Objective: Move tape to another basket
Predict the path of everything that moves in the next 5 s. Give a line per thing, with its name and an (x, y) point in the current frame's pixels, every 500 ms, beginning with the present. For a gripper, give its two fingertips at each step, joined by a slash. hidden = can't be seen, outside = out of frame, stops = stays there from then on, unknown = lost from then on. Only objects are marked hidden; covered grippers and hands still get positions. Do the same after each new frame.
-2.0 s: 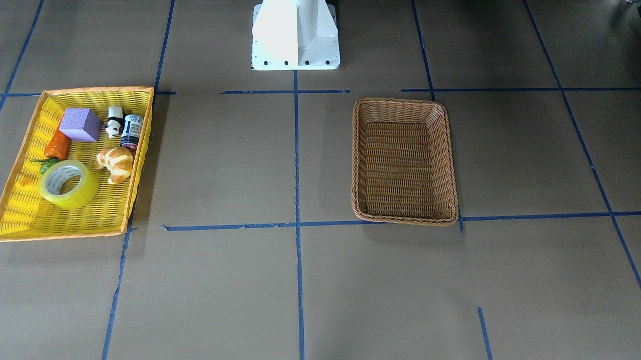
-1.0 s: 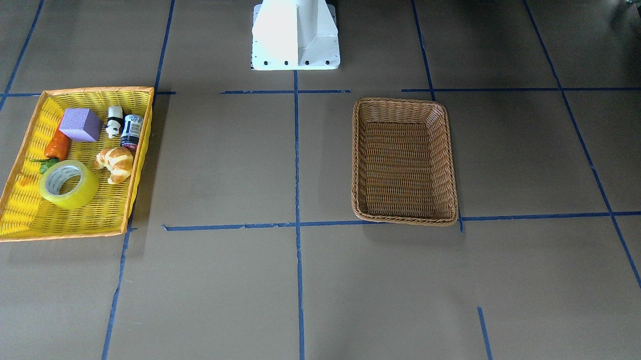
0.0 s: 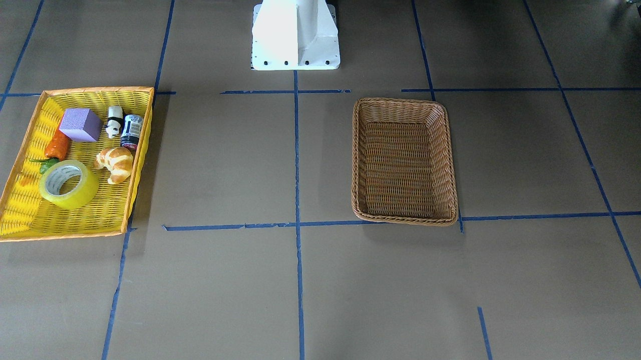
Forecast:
yellow tape roll: (69, 185) (69, 185) (69, 185) (69, 185) (70, 184) (87, 168) (119, 136) (152, 103) (204, 59) (246, 24) (260, 15)
robot's left gripper: outside outside outside outside outside outside outside (561, 155)/(534, 147) (418, 114)/(389, 100) (339, 52)/(319, 22) (318, 13)/outside
robot's right gripper: outside (7, 161)/outside (50, 175)/(11, 185) (61, 180)/(22, 189) (67, 185)/(33, 192) (58, 188)/(50, 190) (76, 164)/(68, 166) (134, 108)/(128, 110) (210, 59)/(206, 63) (242, 21)/(239, 27) outside/(265, 3)

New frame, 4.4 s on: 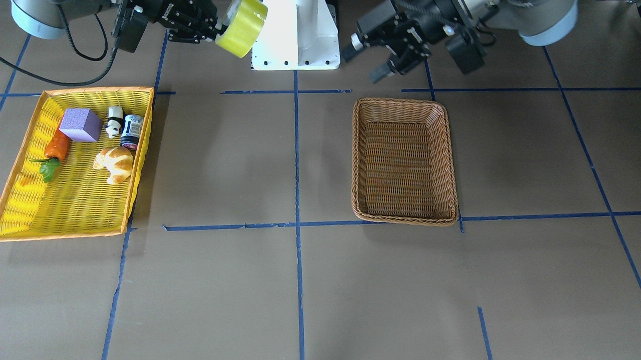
yellow tape roll: (242, 26) (256, 18) (270, 9) (283, 1) (286, 0) (288, 0) hidden hidden hidden (351, 83) (370, 108)
robot's left gripper: (352, 67)/(329, 41) (323, 23)/outside outside outside outside outside outside outside outside (339, 90)/(339, 90) (372, 139)/(372, 139)
robot's right gripper: (236, 29)/(232, 35) (260, 0)/(258, 7) outside outside outside outside outside outside/(266, 0) (224, 3)/(222, 35) (180, 73)/(171, 92) (151, 105)/(139, 115)

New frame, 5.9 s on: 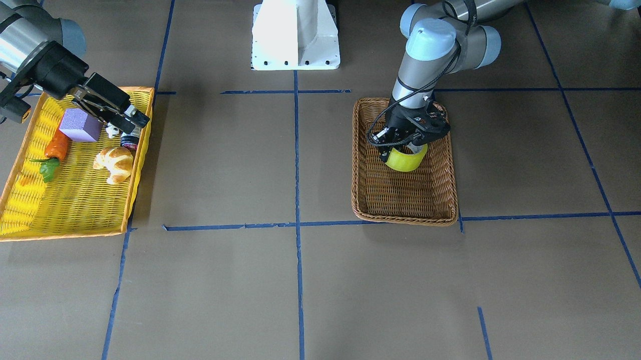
robot's left gripper: (387, 162)/(387, 162) (388, 168)/(388, 168) (394, 166)/(382, 169) (444, 167)/(410, 171) (594, 177)/(555, 172) outside outside outside outside outside outside
robot's right gripper: (146, 124)/(133, 131) (147, 124)/(133, 131) (148, 125)/(134, 132) (111, 132)/(89, 141) (21, 143)/outside outside outside outside outside outside outside

